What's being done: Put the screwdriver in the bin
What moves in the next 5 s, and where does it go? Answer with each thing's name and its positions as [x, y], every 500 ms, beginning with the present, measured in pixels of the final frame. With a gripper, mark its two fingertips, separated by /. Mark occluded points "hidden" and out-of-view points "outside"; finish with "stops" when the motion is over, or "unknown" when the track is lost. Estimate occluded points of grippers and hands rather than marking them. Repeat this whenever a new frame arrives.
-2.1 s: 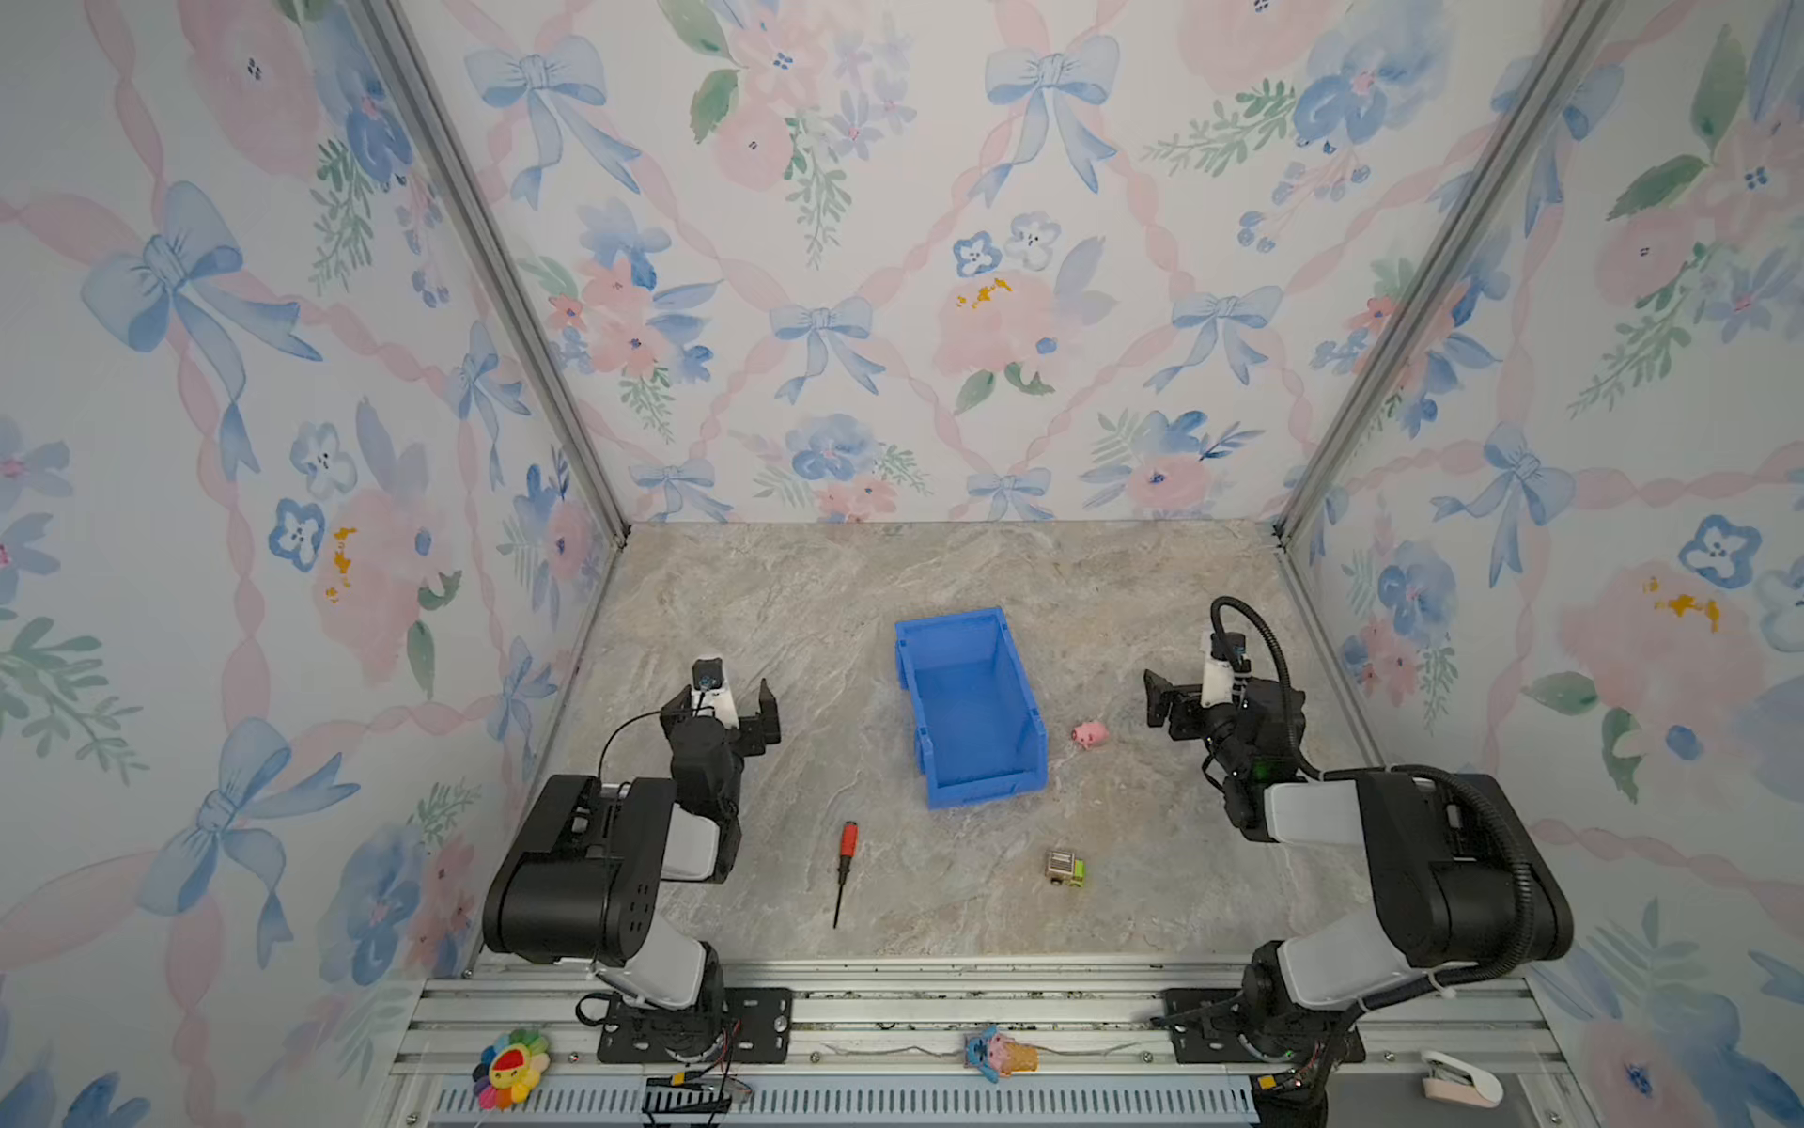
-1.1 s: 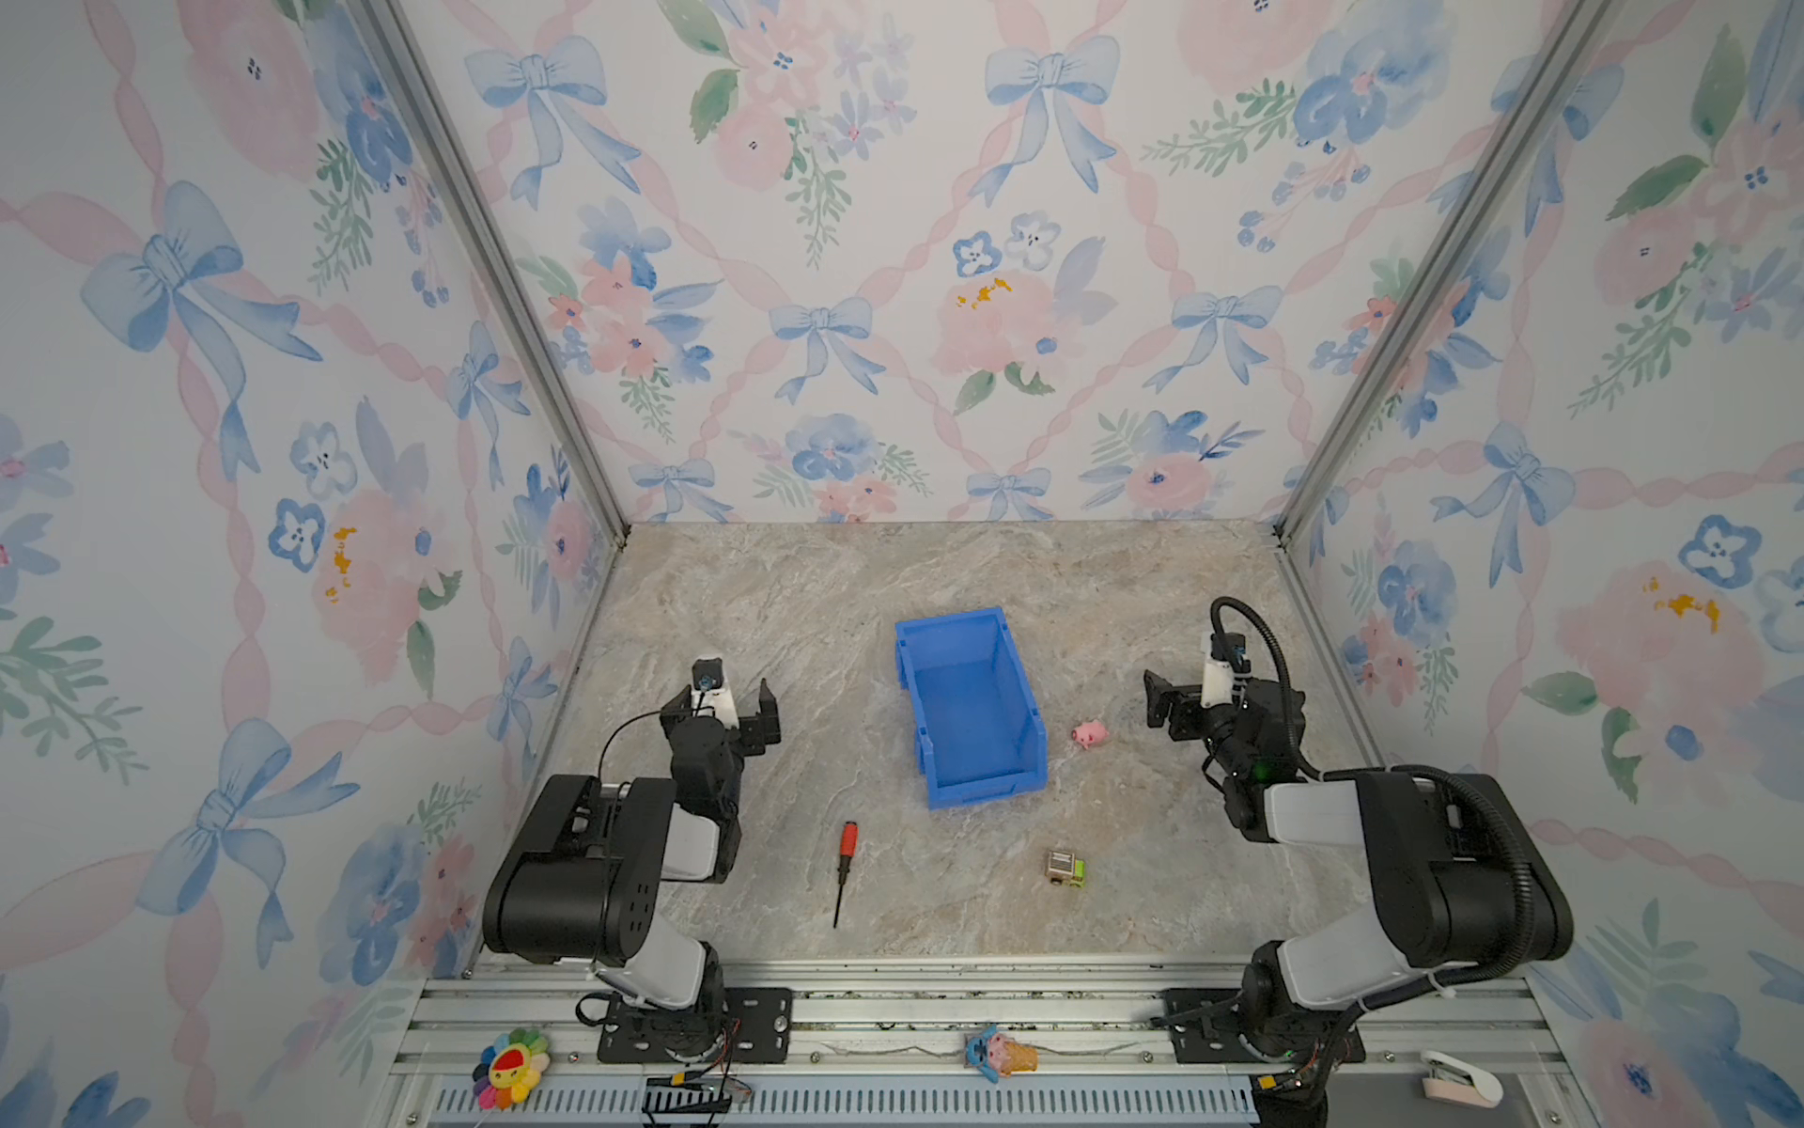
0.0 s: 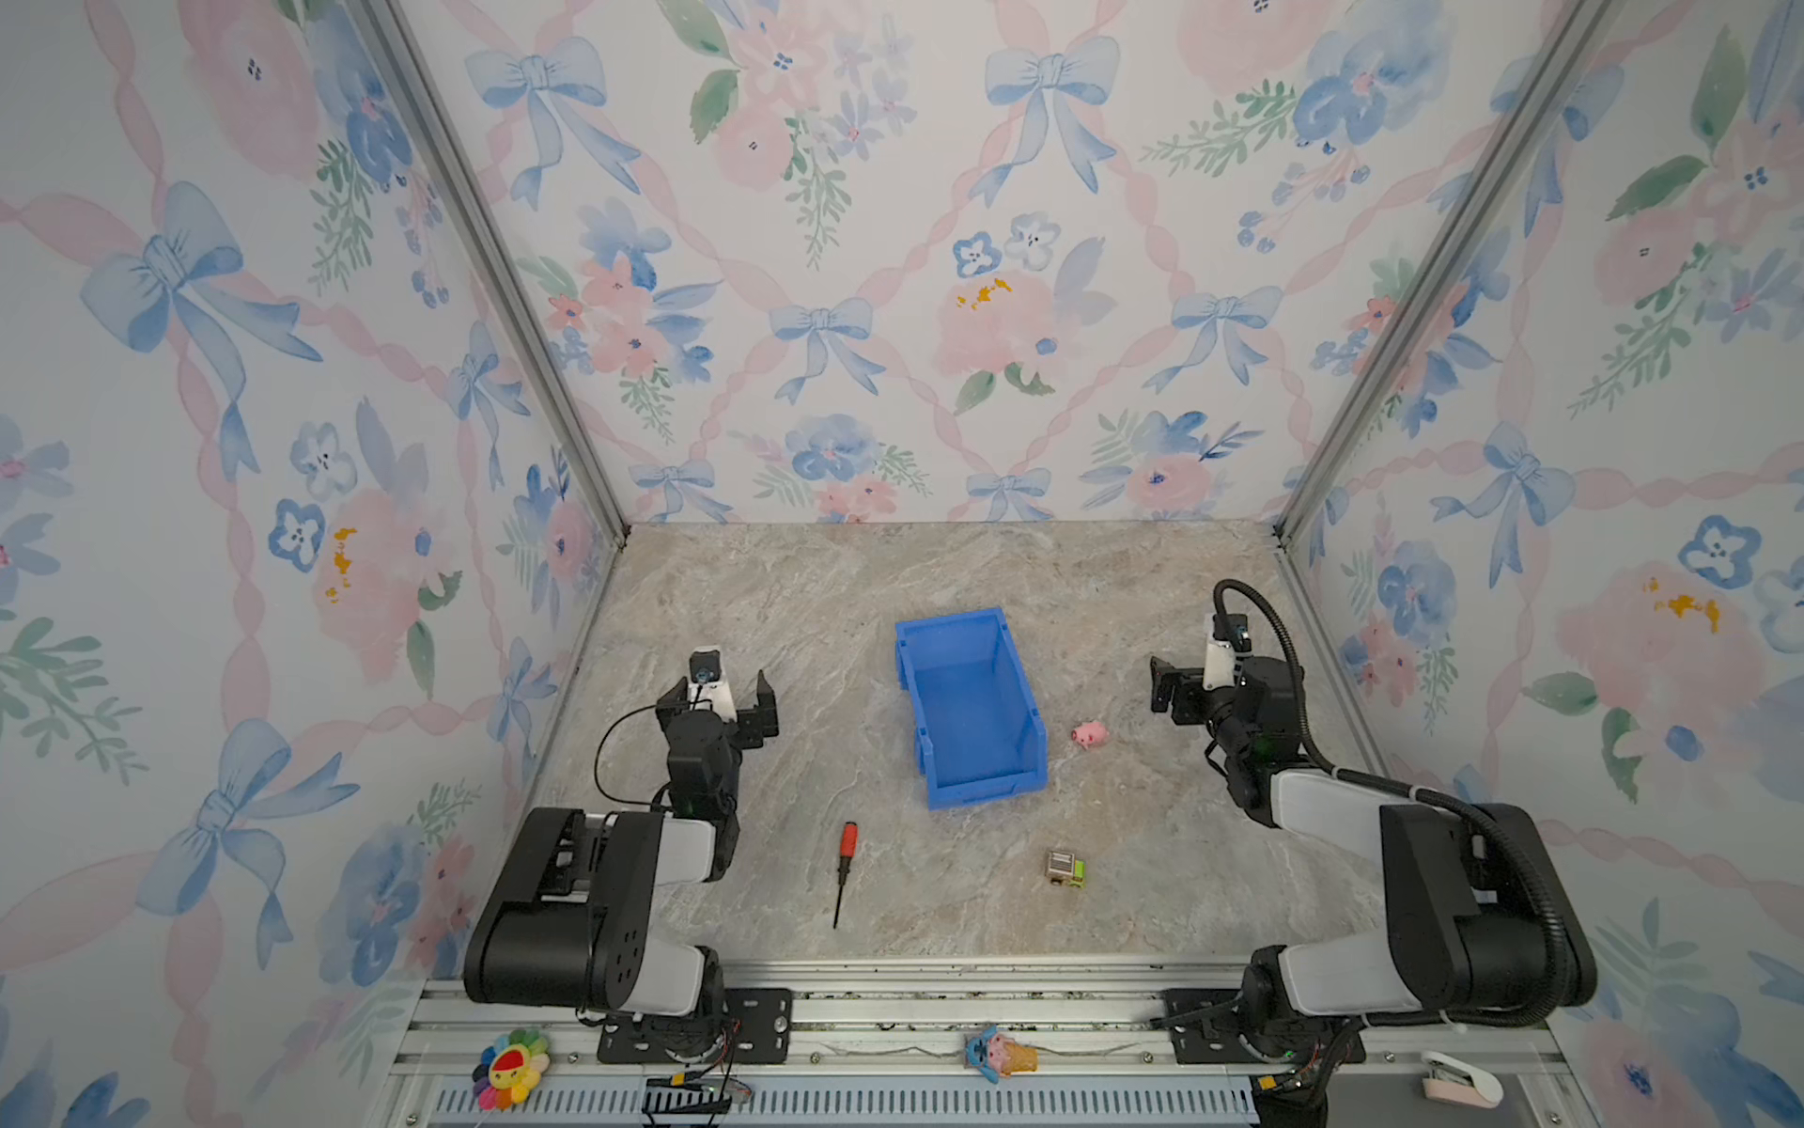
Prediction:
red-handled screwdriver: [843, 866] [843, 866] [843, 866] [843, 866] [843, 866] [847, 867] [876, 846] [941, 771] [983, 686] [977, 703] [970, 719]
left gripper: [679, 682]/[761, 674] [740, 697]/[791, 714] [801, 712]/[821, 754] [846, 771]/[858, 816] [839, 826]/[869, 842] [840, 838]/[865, 845] [868, 814]/[888, 819] [932, 738]/[952, 740] [971, 658]/[991, 658] [963, 678]/[983, 678] [958, 697]/[978, 697]
right gripper: [1153, 708]/[1153, 660] [1122, 729]/[1123, 680] [1091, 750]/[1093, 700] [1060, 784]/[1056, 728] [1060, 804]/[1050, 747] [1087, 804]/[1075, 746] [1119, 803]/[1104, 743] [1151, 804]/[1135, 741] [1168, 817]/[1154, 750] [1168, 813]/[1158, 749] [1159, 803]/[1153, 741]

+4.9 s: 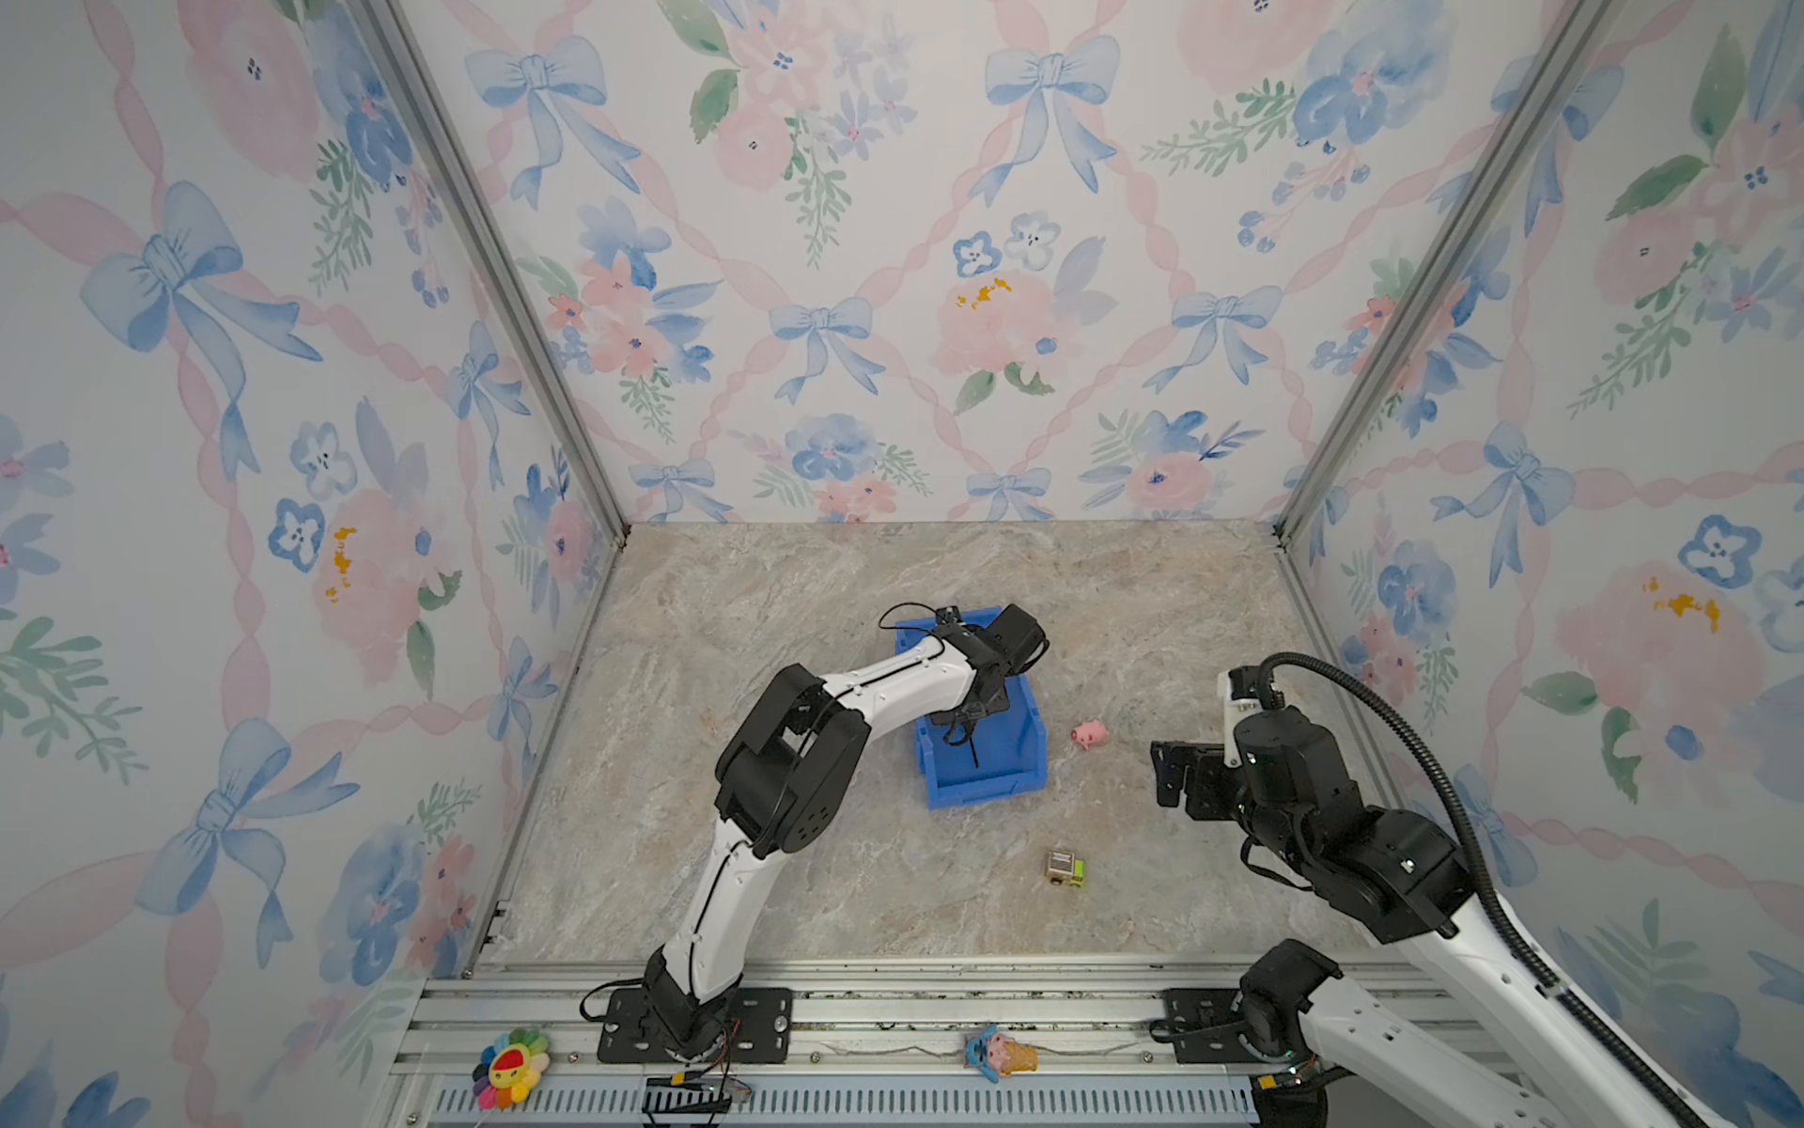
left gripper: [958, 697]/[978, 697] [958, 697]/[978, 697] [957, 690]/[994, 693] [969, 665]/[1031, 684] [915, 678]/[968, 702] [764, 710]/[831, 716] [675, 746]/[769, 737] [671, 736]/[758, 725] [674, 718]/[758, 707] [686, 691]/[767, 682] [689, 691]/[769, 682]
right gripper: [1159, 804]/[1153, 742] [1161, 798]/[1156, 736] [1169, 795]/[1163, 733] [1177, 795]/[1171, 730] [1187, 787]/[1186, 722] [1194, 780]/[1206, 717] [1194, 788]/[1209, 731] [1196, 765]/[1214, 717] [1176, 740]/[1187, 692] [1167, 723]/[1176, 675] [1159, 718]/[1168, 668]

